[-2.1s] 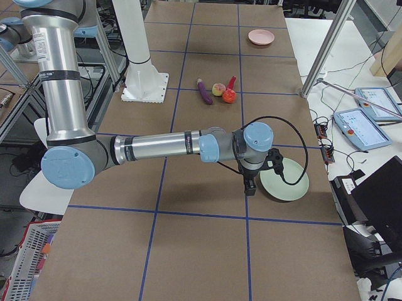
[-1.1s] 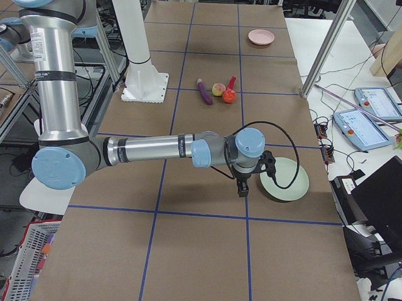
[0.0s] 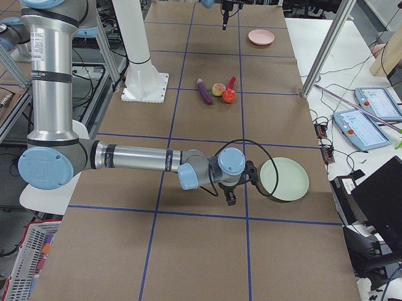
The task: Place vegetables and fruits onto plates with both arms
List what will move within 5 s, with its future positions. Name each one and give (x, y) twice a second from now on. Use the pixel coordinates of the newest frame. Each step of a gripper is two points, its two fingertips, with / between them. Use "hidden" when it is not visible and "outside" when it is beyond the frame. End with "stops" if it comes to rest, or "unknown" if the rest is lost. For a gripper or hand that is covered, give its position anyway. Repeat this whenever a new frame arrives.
purple eggplant: (204, 92) (204, 92) (204, 92) (204, 92) (204, 92) (204, 92) (204, 92) (204, 92) (204, 93) (208, 90) (220, 76)
robot's left gripper: (224, 28)/(223, 31) (220, 44)/(219, 47) (217, 59)/(212, 62) (216, 71)/(207, 75) (214, 77)/(204, 81) (211, 81)/(200, 84) (209, 85)/(199, 89) (207, 87)/(196, 91) (205, 89)/(195, 93) (202, 91)/(197, 93) (209, 82)/(205, 84)

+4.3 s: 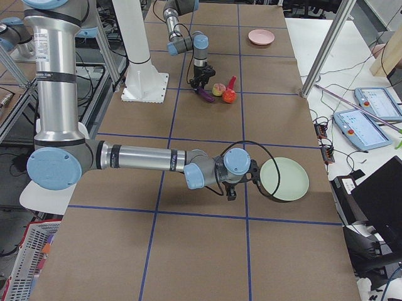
purple eggplant: (204, 95) (216, 81) (228, 67) (241, 51) (254, 35) (258, 33) (261, 34) stops
robot's left gripper: (203, 91)/(196, 93) (204, 87)/(200, 89) (222, 71)/(219, 73) (237, 52)/(237, 55) (252, 36)/(253, 38) (258, 34)/(260, 37) (258, 32)/(261, 37) (258, 29)/(263, 35) stops
robot's right gripper: (225, 174)/(229, 194) (225, 173)/(229, 193) (227, 171)/(231, 191) (233, 163)/(236, 183) (233, 137)/(232, 156) (233, 106)/(231, 122) (230, 86)/(226, 99) (229, 83)/(224, 95) (232, 86)/(226, 97) (234, 88)/(227, 99) (234, 90)/(228, 99)

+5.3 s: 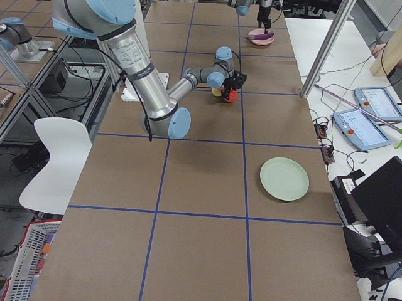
red pomegranate: (230, 95) (251, 115) (273, 134) (294, 153) (291, 170) (289, 179) stops
red chili pepper: hidden hidden hidden (231, 85) (231, 85) (231, 85) (232, 86) (243, 69) (253, 53) (264, 36) (267, 37)
robot's left gripper: (259, 29)/(265, 34) (253, 40)/(261, 44) (245, 56)/(255, 59) (235, 71)/(247, 74) (230, 79)/(242, 82) (225, 83)/(236, 87) (234, 82)/(238, 83) (251, 64)/(254, 65) (263, 43)/(265, 44) (266, 32)/(268, 34) (265, 29)/(271, 33)
robot's right gripper: (234, 91)/(228, 99) (246, 92)/(240, 100) (274, 112)/(269, 121) (296, 145)/(292, 155) (293, 166)/(289, 176) (293, 163)/(288, 176) (284, 150)/(280, 165) (256, 119)/(250, 132) (234, 97)/(227, 108) (227, 90)/(219, 102) (226, 90)/(219, 102)

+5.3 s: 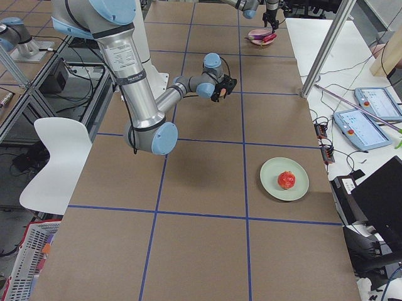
yellow-pink peach: (219, 90) (219, 90) (219, 90) (220, 90) (220, 90) (220, 90) (228, 92) (238, 96) (248, 102) (260, 131) (271, 159)
robot's left gripper: (265, 28)/(272, 33) (266, 27)/(273, 33) (265, 27)/(273, 32) (265, 27)/(272, 32) (262, 27)/(269, 31) (250, 22)/(257, 25) (244, 16)/(250, 19) (244, 14)/(250, 17) (238, 11)/(241, 14) (234, 8)/(235, 13) (232, 6)/(233, 11)
robot's right gripper: (225, 89)/(218, 101) (220, 89)/(211, 99) (221, 86)/(209, 93) (222, 85)/(210, 91) (224, 87)/(212, 93) (225, 87)/(213, 93) (225, 85)/(214, 92) (231, 82)/(220, 90) (252, 99)/(244, 109) (272, 140)/(270, 152) (274, 158)/(273, 170)

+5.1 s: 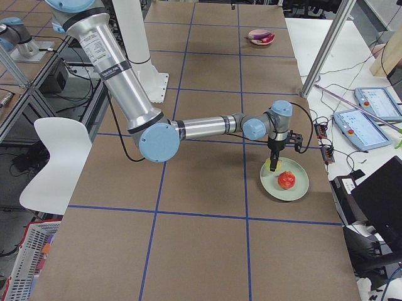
robot's left gripper: (232, 6)/(233, 10) (231, 6)/(231, 10) (228, 4)/(226, 9) (228, 2)/(225, 7) (227, 0)/(224, 6) outside/(222, 5) outside/(221, 4) stops
robot's right gripper: (274, 158)/(273, 170) (276, 154)/(274, 169) (261, 159)/(261, 178) (233, 161)/(233, 182) (213, 168)/(215, 189) (211, 168)/(216, 189) (220, 163)/(225, 184) stops

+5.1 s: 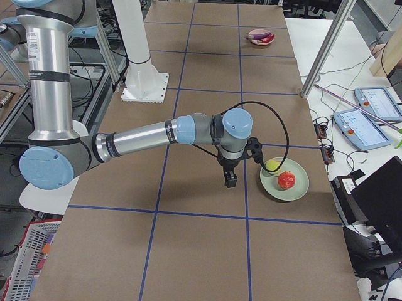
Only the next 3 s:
robot's right gripper: (222, 163)/(227, 184) (225, 164)/(230, 184) (224, 163)/(229, 184) (225, 162)/(231, 183) (227, 159)/(233, 180) stops

